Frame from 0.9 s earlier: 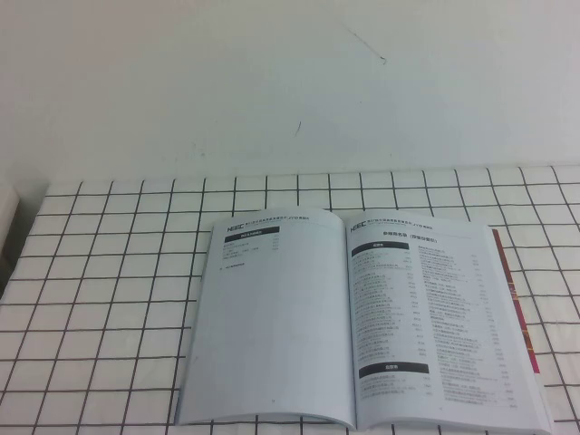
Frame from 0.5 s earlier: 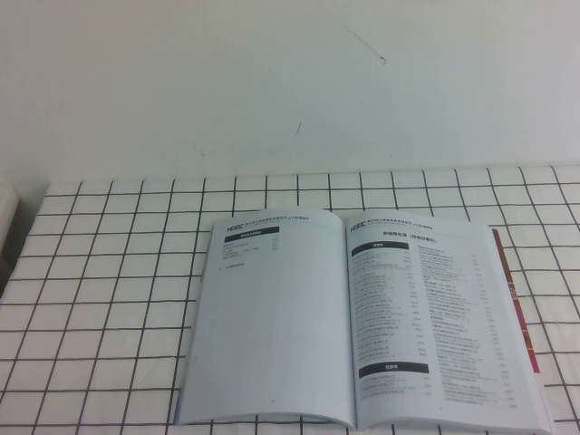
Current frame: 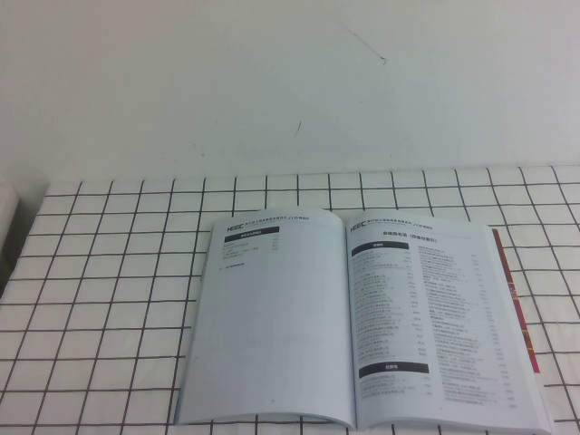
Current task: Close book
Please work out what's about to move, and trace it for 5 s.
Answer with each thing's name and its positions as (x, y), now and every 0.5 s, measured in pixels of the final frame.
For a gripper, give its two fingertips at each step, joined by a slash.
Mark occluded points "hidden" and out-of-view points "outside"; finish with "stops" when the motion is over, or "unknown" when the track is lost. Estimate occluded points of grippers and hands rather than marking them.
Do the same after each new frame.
white paperback catalogue book: (360, 321) (360, 321) (360, 321) (360, 321) (360, 321) (360, 321) (360, 321) (363, 318) (372, 312) (417, 310) (442, 319)
left gripper: outside outside outside outside outside outside (162, 268)/(170, 298) (197, 300)/(193, 329) (238, 304)/(225, 324) (332, 251)/(324, 266) (348, 165)/(331, 196)
right gripper: outside outside outside outside outside outside (454, 313)/(463, 331) (431, 333)/(446, 352) (429, 335)/(446, 356) (451, 305)/(462, 325) outside

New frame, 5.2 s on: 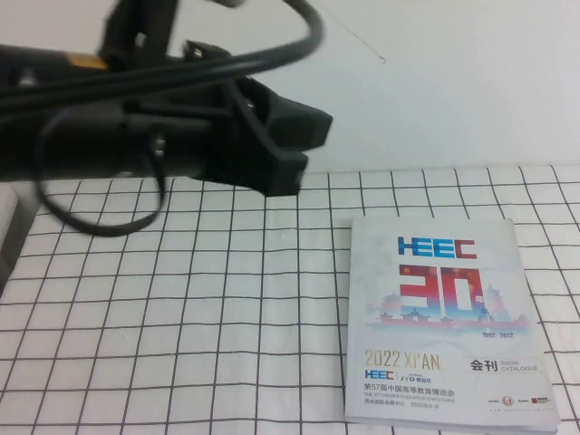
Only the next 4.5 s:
left gripper: (330, 125)/(304, 169) (201, 207)/(195, 236) (72, 289)/(85, 303) outside outside outside outside outside outside outside

